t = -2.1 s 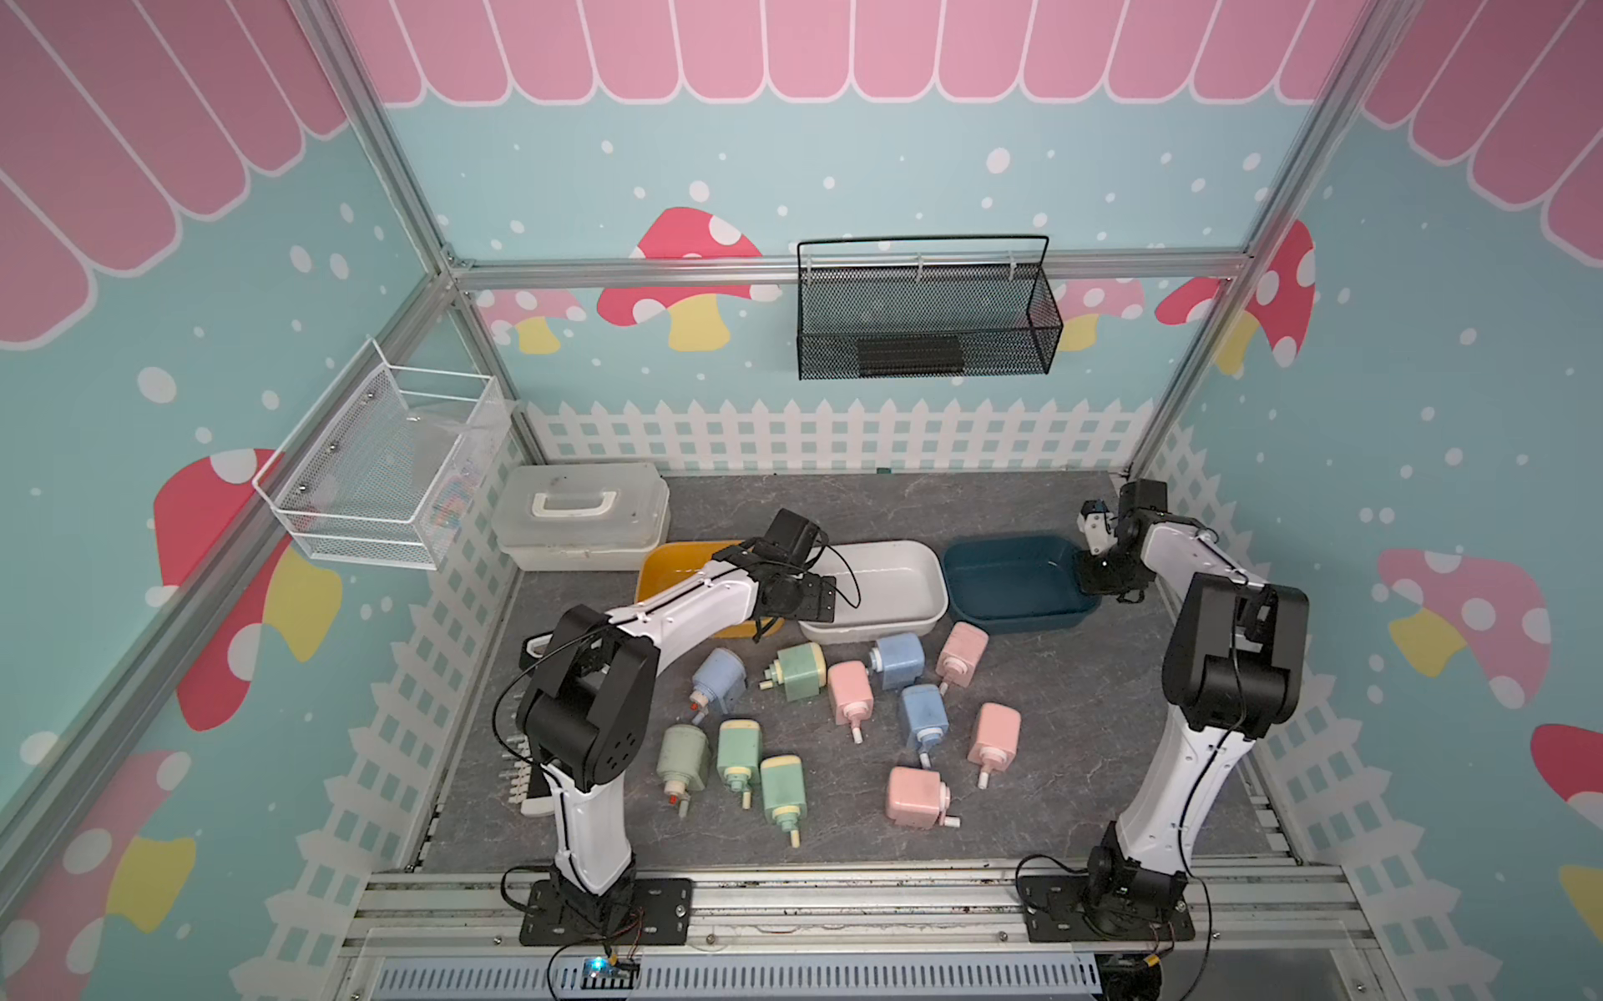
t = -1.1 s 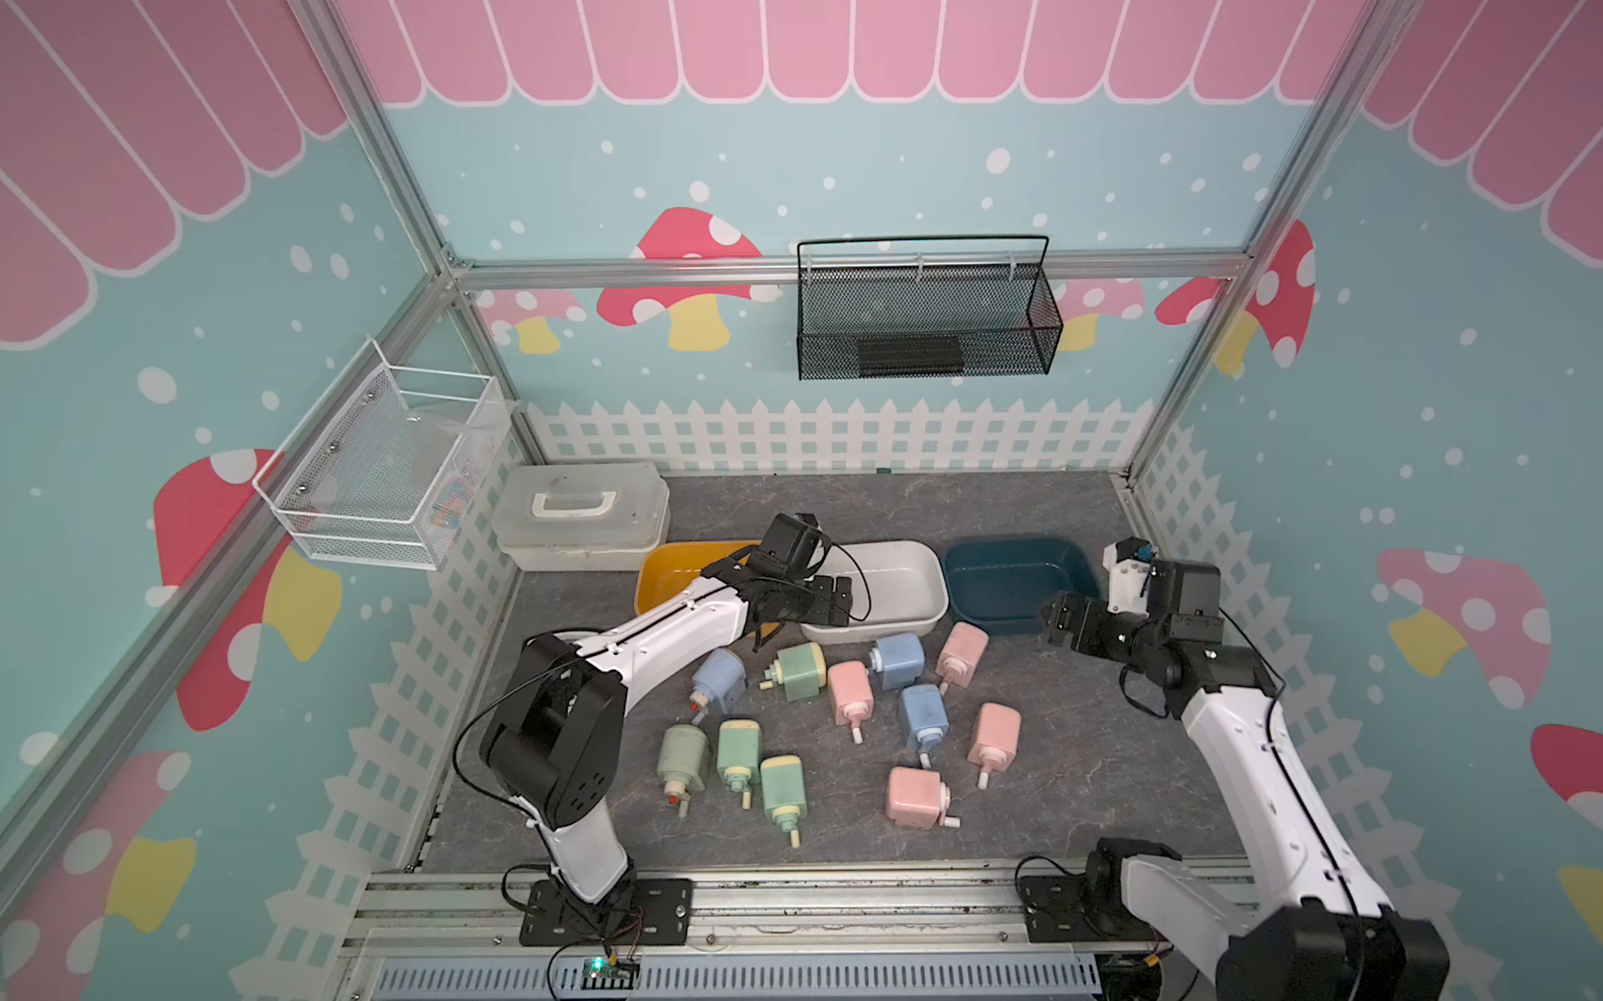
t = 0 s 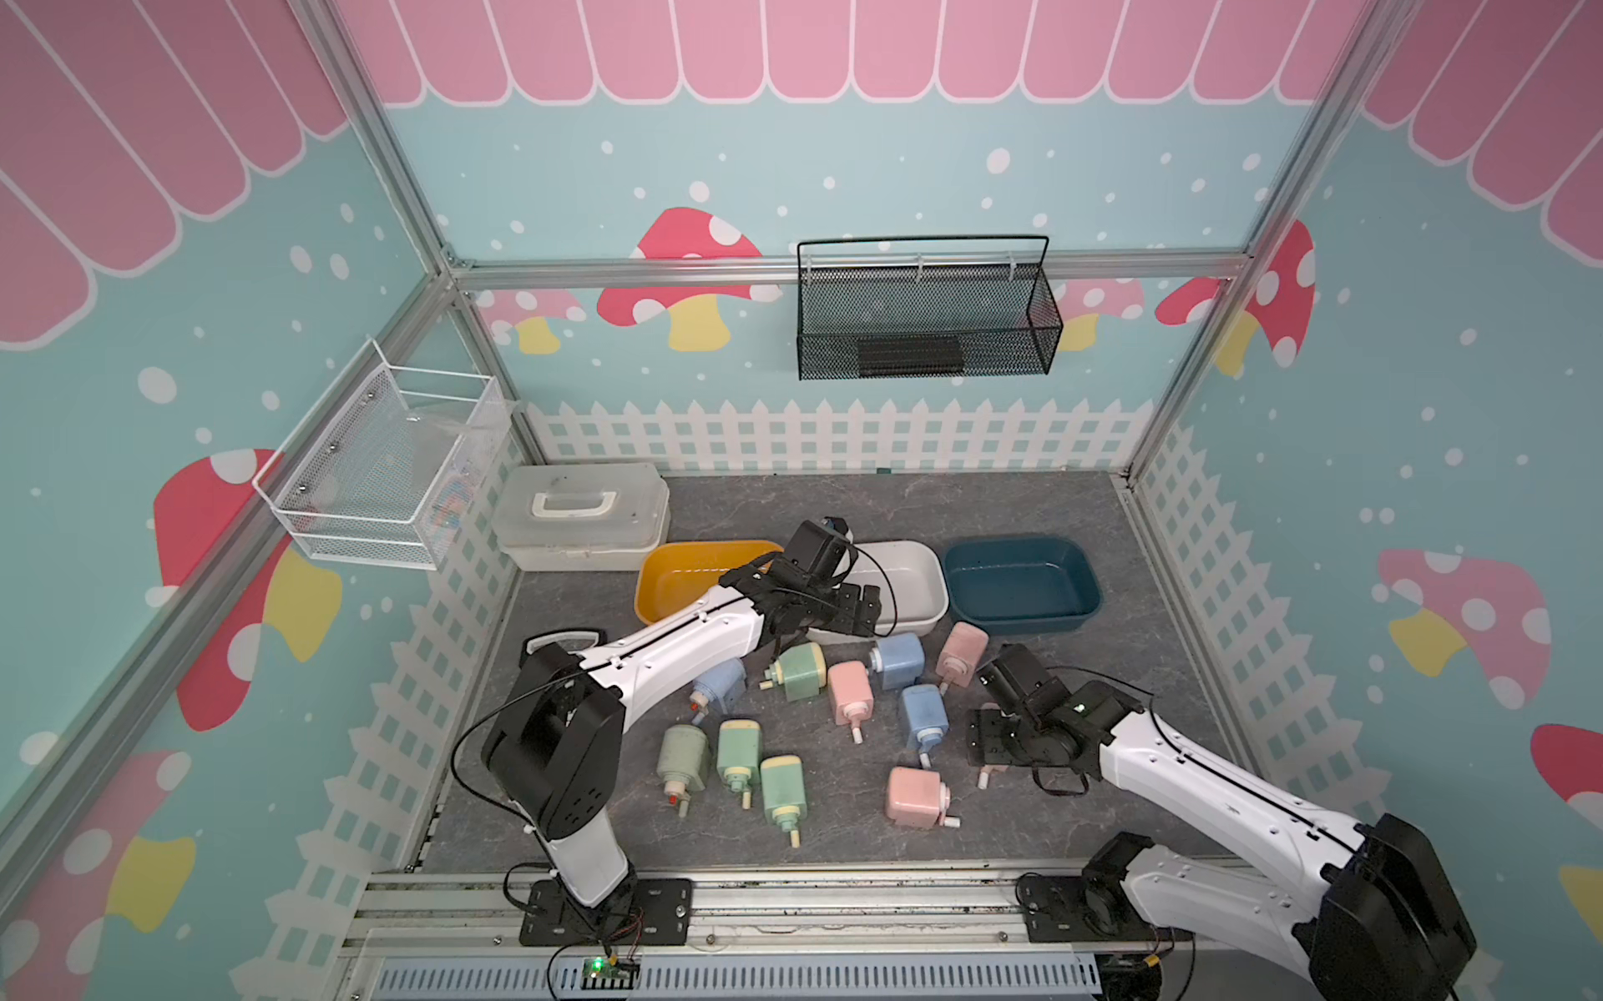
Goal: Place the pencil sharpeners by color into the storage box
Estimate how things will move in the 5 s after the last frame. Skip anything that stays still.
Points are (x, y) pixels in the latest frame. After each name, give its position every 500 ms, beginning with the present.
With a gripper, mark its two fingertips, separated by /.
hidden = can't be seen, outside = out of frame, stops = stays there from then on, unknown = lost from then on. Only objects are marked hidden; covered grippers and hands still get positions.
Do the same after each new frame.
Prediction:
pink pencil sharpener: (994, 738) (1004, 741) (1012, 736) (1016, 679) (1020, 623) (1022, 583) (1047, 571) (1060, 569) (1065, 575) stops
robot's left gripper: (821, 601)/(878, 610) (820, 602)/(877, 612) (820, 602)/(877, 612) (830, 601)/(888, 609) (865, 605)/(923, 616) (897, 605)/(957, 618) (916, 590)/(975, 601) (924, 584)/(981, 596) (906, 583)/(961, 592) stops
robot's right gripper: (971, 740)/(1028, 741) (983, 736)/(1025, 738) (992, 734)/(1027, 732) (1010, 699)/(1046, 697) (1014, 620)/(1050, 618) (1009, 587)/(1042, 583) (1044, 560)/(1077, 558) (1051, 567)/(1082, 564) (1054, 564)/(1084, 561) (1054, 578)/(1084, 574) (1054, 578)/(1084, 574)

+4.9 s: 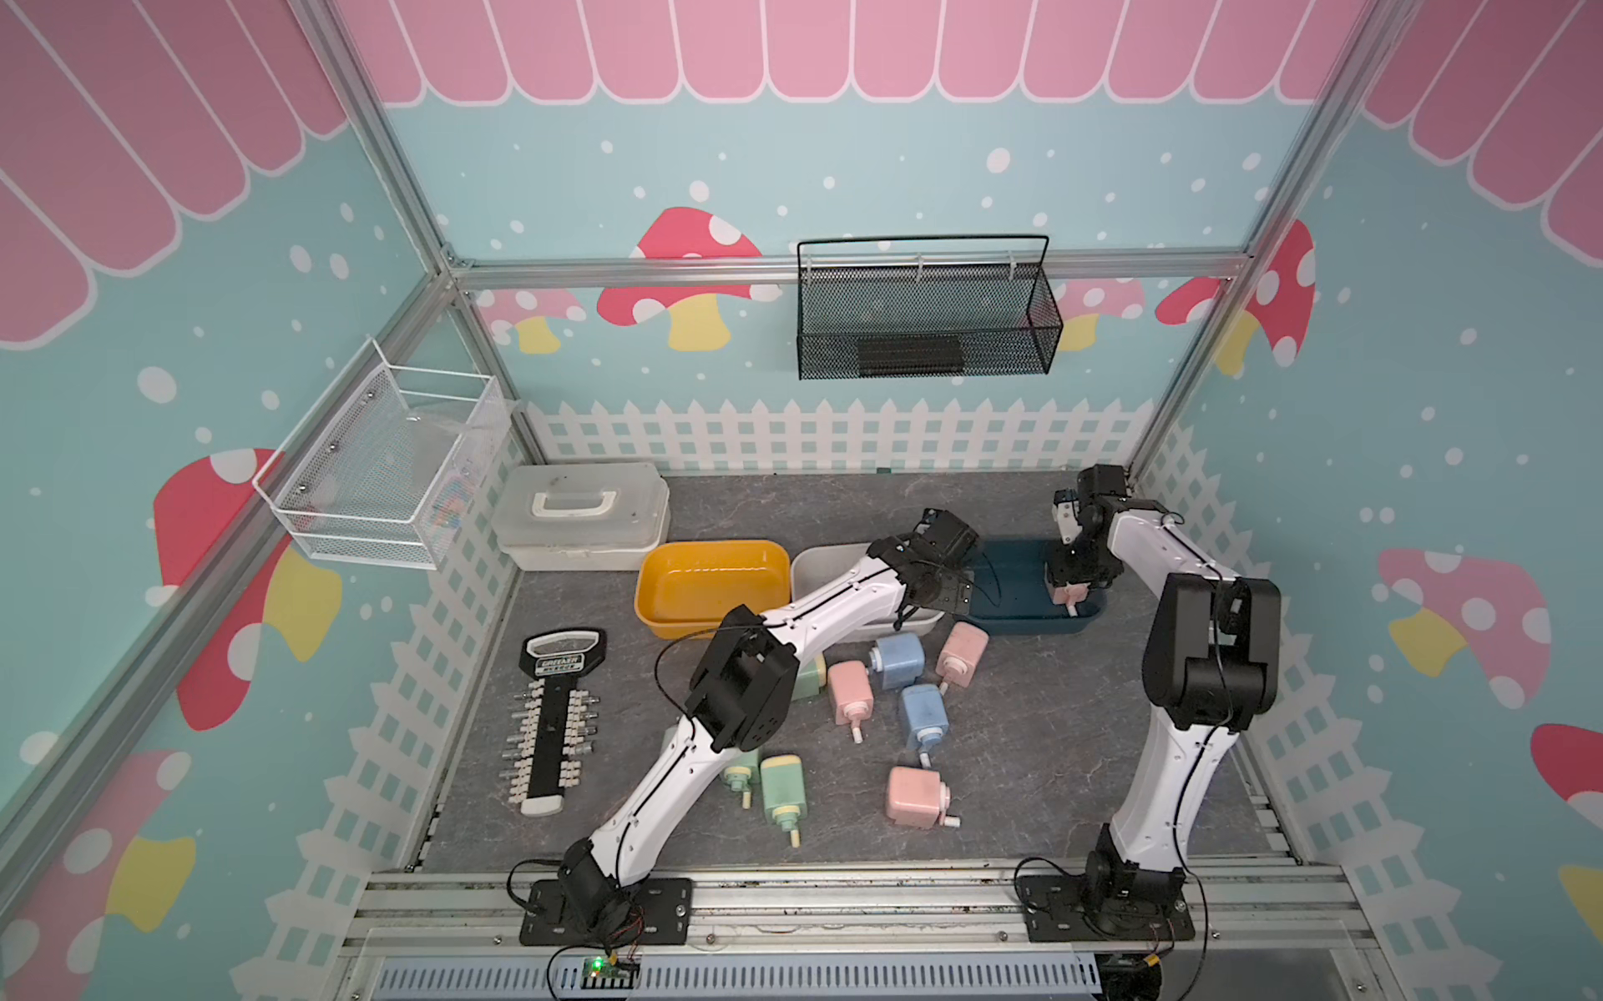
robot's left gripper: (901, 584)/(957, 593) (900, 586)/(956, 593) (900, 586)/(956, 593) (900, 587)/(956, 593) (900, 588)/(956, 593) (904, 582)/(961, 589) (899, 581)/(960, 592) (860, 613)/(920, 629) (833, 604)/(891, 613) stops
robot's right gripper: (1054, 578)/(1084, 574) (1051, 575)/(1090, 571) (1049, 578)/(1109, 572) (1053, 589)/(1112, 582) (1045, 587)/(1104, 581) (1043, 559)/(1104, 558) (1018, 564)/(1078, 570) (971, 609)/(1031, 619) (941, 642)/(999, 655) (940, 653)/(999, 670) (946, 660)/(1007, 663)

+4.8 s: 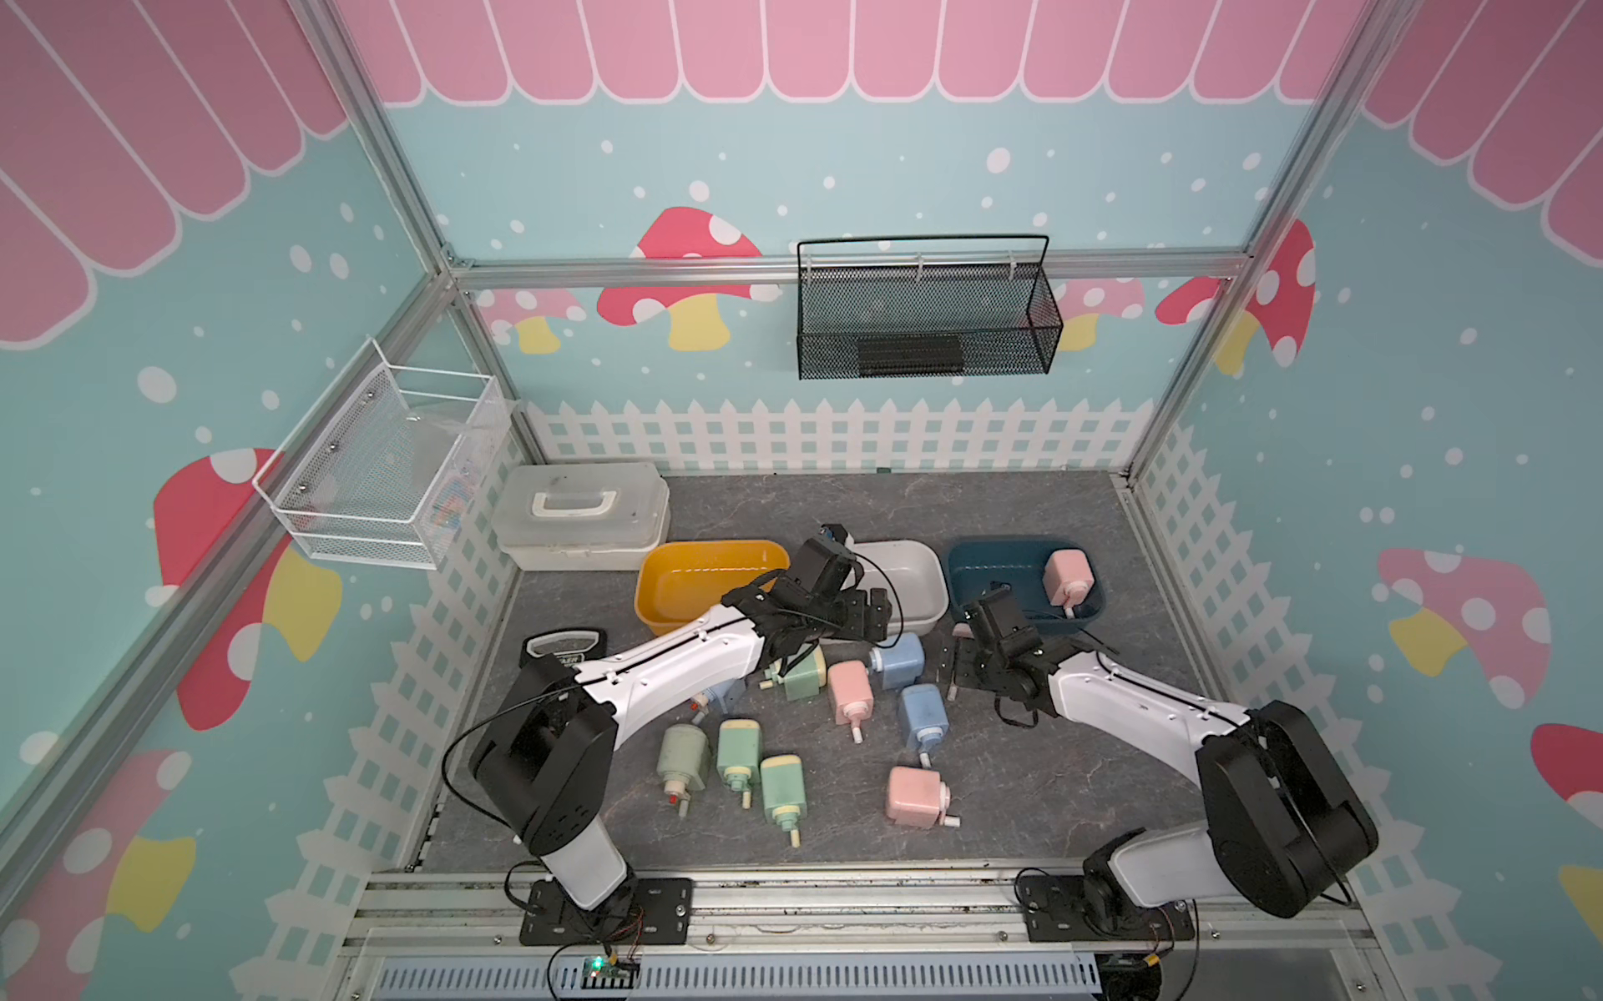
pink pencil sharpener: (967, 656) (971, 658) (974, 658) (970, 656) (966, 650) (962, 643) (987, 613) (1009, 581) (1026, 567) stops
robot's left gripper: (831, 607)/(889, 611) (831, 609)/(889, 612) (831, 609)/(889, 612) (831, 609)/(889, 612) (831, 609)/(889, 612) (842, 614)/(899, 617) (873, 616)/(930, 620) (901, 604)/(957, 607) (913, 595)/(969, 598) stops
robot's right gripper: (945, 658)/(1005, 667) (960, 671)/(1011, 673) (951, 670)/(1001, 661) (954, 662)/(986, 653) (949, 662)/(978, 651) (950, 648)/(979, 636) (975, 615)/(1003, 609) (1000, 579)/(1031, 577) (1013, 565)/(1046, 562) stops

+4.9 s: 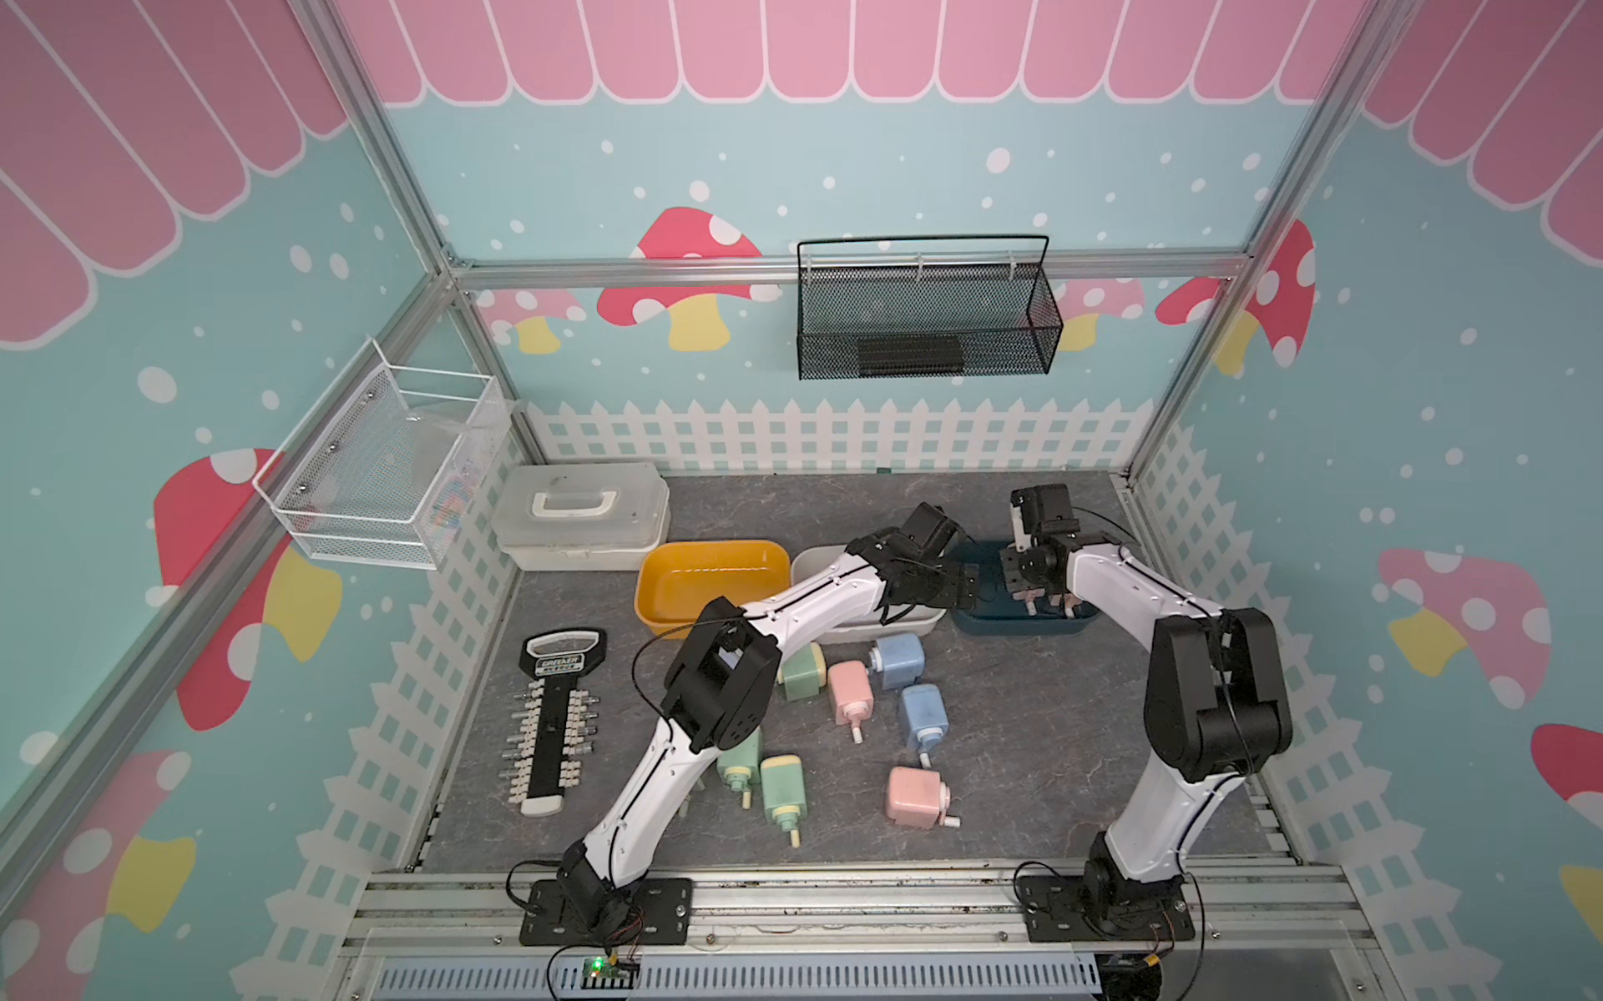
robot's right gripper: (1013, 571)/(1043, 566) (1012, 579)/(1042, 573) (1016, 578)/(1046, 572) (1013, 580)/(1048, 573) (1015, 568)/(1059, 560) (1015, 570)/(1076, 557) (1023, 576)/(1082, 562) (1014, 574)/(1074, 561) (1013, 576)/(1077, 570) (994, 608)/(1054, 610) (991, 639)/(1048, 641)

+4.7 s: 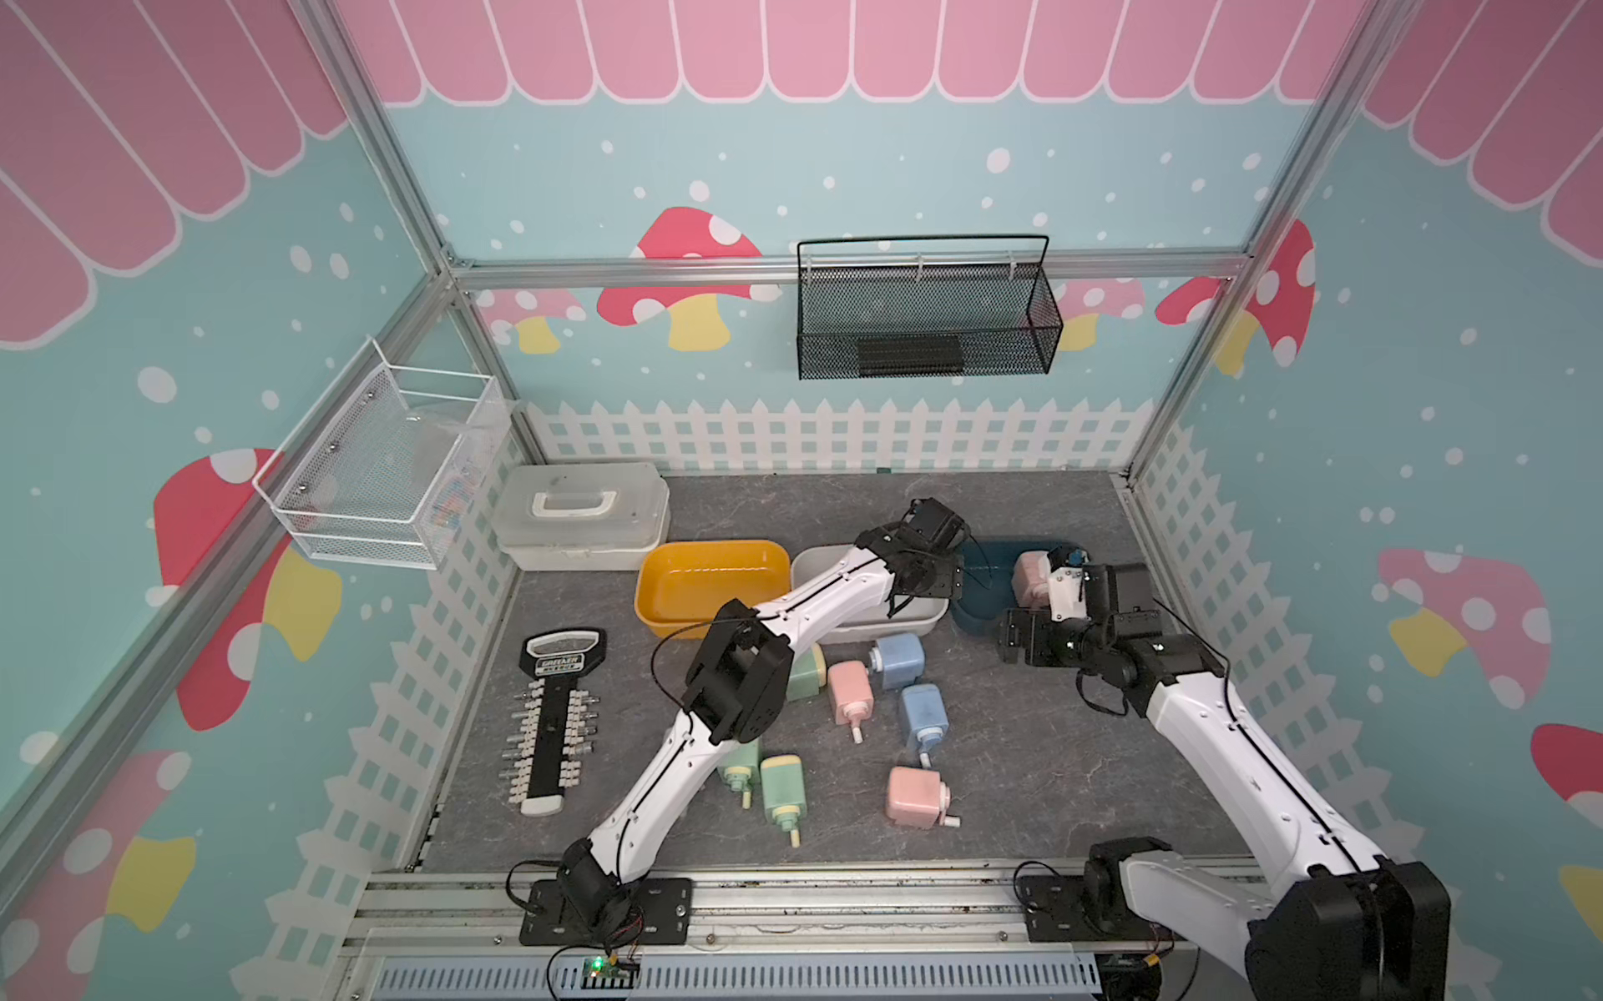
pink pencil sharpener: (919, 798) (919, 798) (919, 798) (919, 798) (919, 798) (919, 798) (919, 798) (919, 798) (916, 797) (907, 749) (914, 685)
robot's left gripper: (905, 579)/(953, 580) (904, 580)/(951, 580) (897, 582)/(957, 585) (852, 616)/(912, 620) (769, 613)/(829, 610) (751, 616)/(808, 613) (747, 617)/(802, 612) (749, 618)/(803, 612) (750, 618)/(805, 612) stops
robot's right gripper: (990, 629)/(1049, 632) (986, 646)/(1042, 647) (951, 672)/(993, 654) (916, 737)/(947, 694) (890, 792)/(910, 733) (886, 799)/(892, 730) (914, 824)/(909, 759) (907, 819)/(904, 778) (903, 816)/(900, 776) (899, 781)/(900, 739) (904, 693)/(918, 657)

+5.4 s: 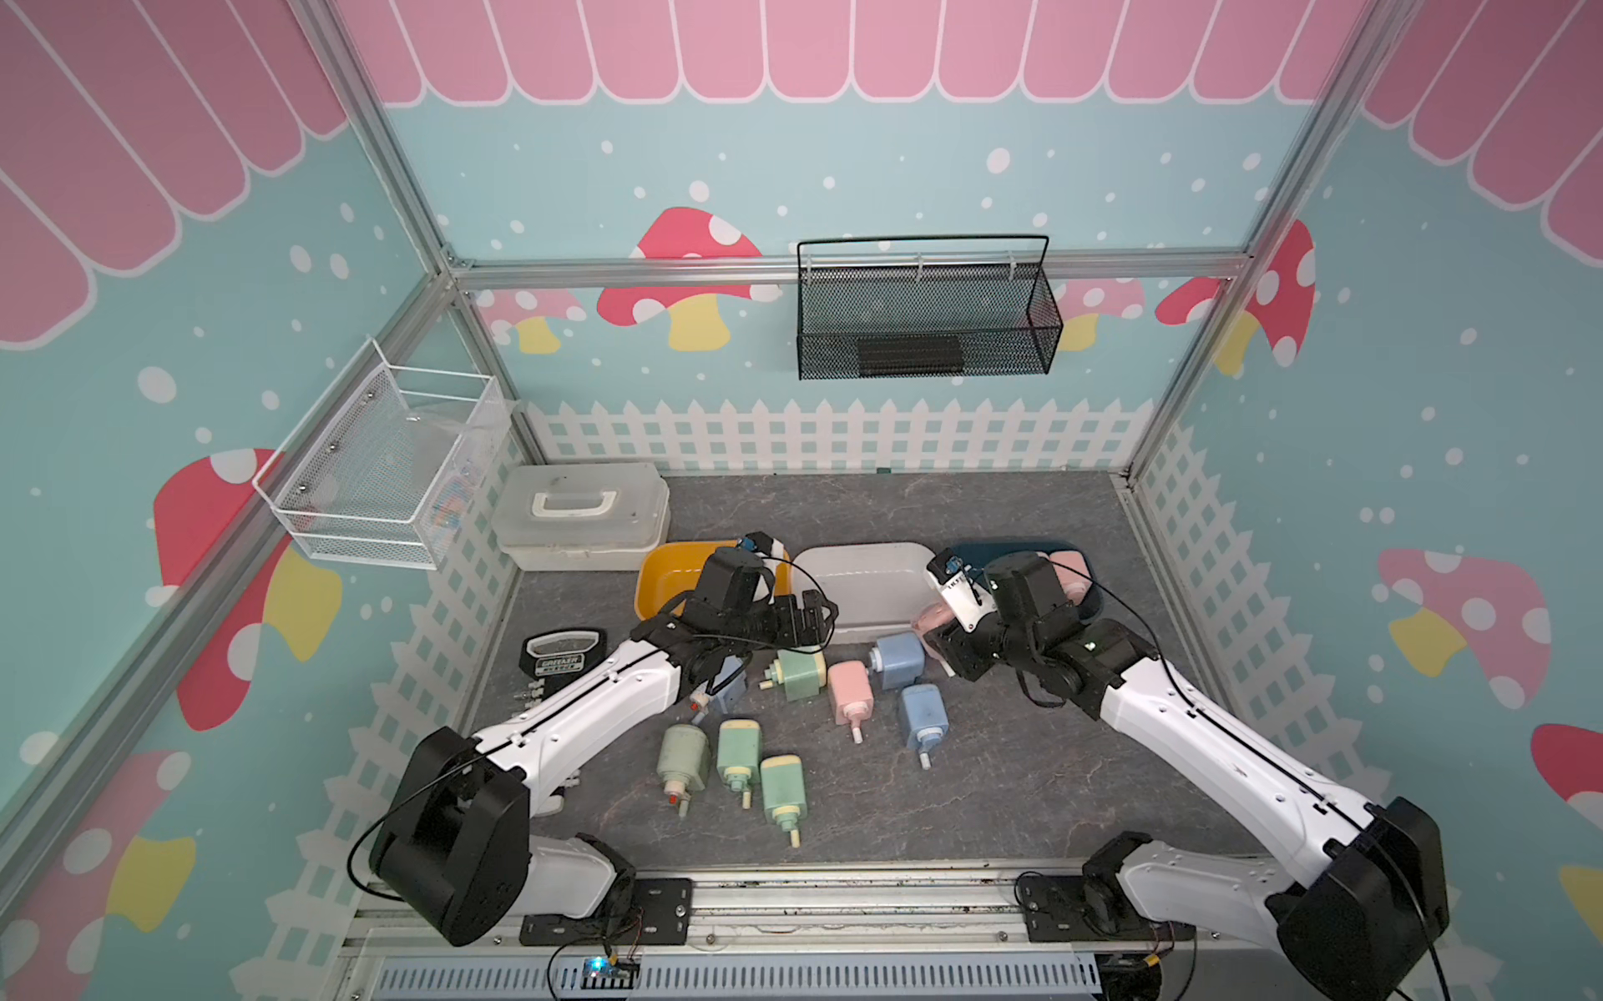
pink pencil sharpener: (942, 628) (982, 588) (994, 573) (1001, 569) (998, 576) (995, 584) stops
robot's left gripper: (783, 618)/(835, 612) (833, 614)/(887, 613) (863, 602)/(918, 602) (884, 586)/(941, 587) (900, 577)/(955, 578) (904, 585)/(959, 586) (902, 593)/(956, 594) stops
robot's right gripper: (928, 636)/(956, 613) (972, 587)/(1005, 575) (979, 556)/(1013, 547) (985, 557)/(1017, 550) (975, 559)/(1008, 553) (976, 574)/(1008, 568) (978, 576)/(1010, 570) (978, 578)/(1016, 571) (973, 569)/(1028, 558) (983, 572)/(1042, 559) (987, 573)/(1046, 559)

